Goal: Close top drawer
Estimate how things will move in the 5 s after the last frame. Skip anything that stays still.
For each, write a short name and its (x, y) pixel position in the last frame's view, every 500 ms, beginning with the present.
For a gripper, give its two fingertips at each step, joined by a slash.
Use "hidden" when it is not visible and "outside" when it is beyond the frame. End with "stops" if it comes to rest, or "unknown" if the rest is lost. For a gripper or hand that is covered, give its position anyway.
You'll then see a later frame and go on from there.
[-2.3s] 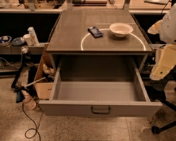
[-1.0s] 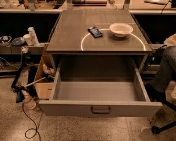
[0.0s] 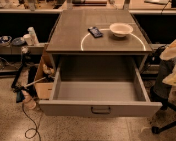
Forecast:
robot gripper with yellow fingers: (161, 57)/(163, 81) (159, 66)/(160, 72) (153, 68)/(154, 70) (148, 71)/(150, 75) (144, 79)/(145, 83) (138, 89)/(139, 93) (134, 94)/(135, 99) (132, 100)/(133, 104) (127, 107)/(128, 111) (123, 108)/(123, 114) (121, 109)/(121, 115)

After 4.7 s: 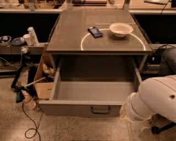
gray top drawer: (99, 89) (99, 89) (99, 89) (99, 89) (99, 83) (99, 83) (98, 82) (98, 81) (98, 78) (98, 76) (98, 73)
robot gripper with yellow fingers: (121, 109)/(121, 115) (121, 110)/(120, 115) (119, 112)/(119, 118) (114, 110)/(113, 116) (111, 104)/(111, 109) (111, 103)/(110, 108) (111, 101)/(110, 106) (110, 100)/(110, 105) (110, 97)/(109, 102) (110, 95)/(109, 100) (109, 91)/(108, 97)

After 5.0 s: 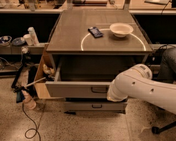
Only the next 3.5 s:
gray top drawer: (98, 73) (98, 72) (98, 70) (97, 66) (98, 63) stops
robot gripper with yellow fingers: (109, 91)/(108, 97) (109, 87)/(109, 92) (109, 83)/(108, 87) (108, 80)/(107, 85) (108, 75)/(107, 80) (107, 75)/(106, 79) (107, 74)/(106, 80) (107, 70)/(106, 83)

